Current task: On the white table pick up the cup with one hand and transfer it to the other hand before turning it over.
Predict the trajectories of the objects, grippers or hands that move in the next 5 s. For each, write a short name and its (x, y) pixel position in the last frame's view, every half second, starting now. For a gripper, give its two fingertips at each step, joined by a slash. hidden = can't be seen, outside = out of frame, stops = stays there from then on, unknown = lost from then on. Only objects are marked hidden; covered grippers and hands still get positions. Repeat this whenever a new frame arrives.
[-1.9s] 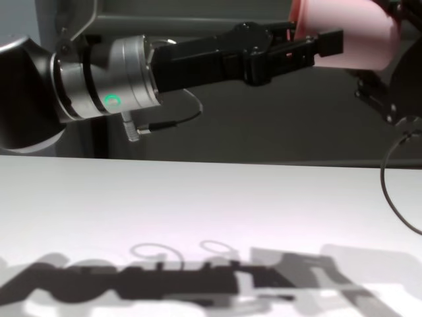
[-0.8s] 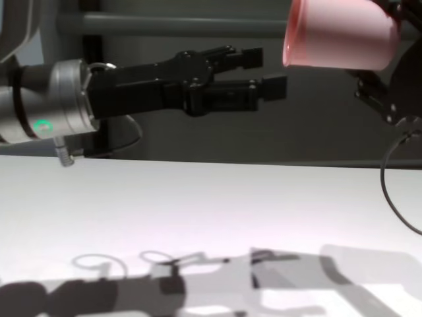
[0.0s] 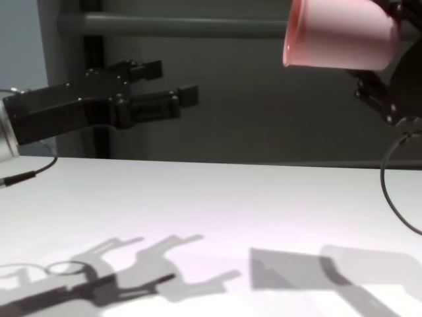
pink plastic cup: (342, 32) (342, 32) (342, 32) (342, 32) (342, 32) (341, 29) (340, 25) (345, 24) (366, 37) (363, 52) (348, 83)
robot's left gripper: (167, 74)/(200, 95) (125, 112)/(163, 130) (109, 143)/(150, 160) (106, 150)/(148, 167) (106, 148)/(148, 165) stops
robot's right gripper: (379, 2)/(353, 59) (379, 2)/(353, 59) (379, 2)/(353, 59) (379, 2)/(353, 59) (379, 2)/(353, 59) (378, 2)/(352, 60) outside/(349, 56) outside/(367, 46) outside/(392, 48) (381, 7)/(393, 57) (351, 40)/(378, 79)

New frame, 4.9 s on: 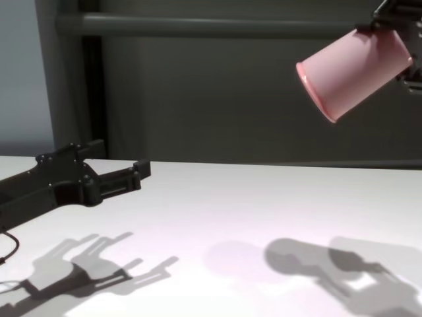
pink plastic cup: (353, 73) (328, 124) (315, 155) (302, 178) (284, 195) (282, 206) (280, 217) (280, 227) (282, 235) (284, 239) (282, 242)
robot's right gripper: (358, 32)/(382, 73) (326, 77)/(361, 103) (306, 112)/(346, 129) (287, 140)/(327, 149) (269, 162)/(309, 165) (263, 180)/(303, 180) (259, 192)/(299, 189) (258, 199)/(298, 196) (260, 208)/(300, 204) (261, 212)/(301, 207) (259, 212)/(303, 207)

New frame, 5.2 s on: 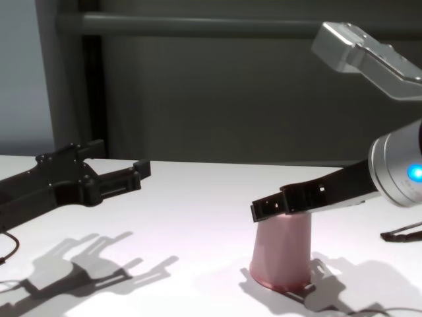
pink plastic cup: (282, 243) (281, 242) (281, 242) (281, 242) (281, 242) (281, 242) (281, 242) (281, 242) (281, 242) (283, 243) (295, 247)
robot's right gripper: (257, 212)/(305, 207) (254, 212)/(308, 206) (254, 200)/(308, 195) (262, 159)/(317, 156) (293, 120)/(348, 122) (328, 110)/(382, 114) (337, 132)/(388, 136) (326, 159)/(375, 162) (307, 178)/(356, 181) (308, 190)/(356, 193) (321, 194)/(371, 198)

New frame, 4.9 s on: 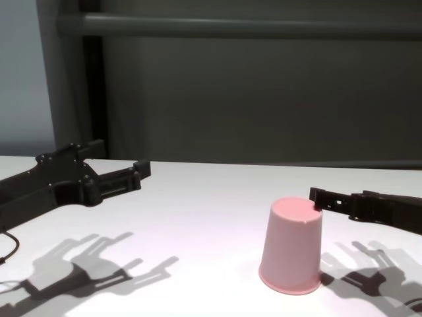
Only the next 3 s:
pink plastic cup: (291, 246) (307, 247) stops
robot's right gripper: (318, 194)/(368, 198) (332, 194)/(383, 198) (334, 192)/(385, 196) stops

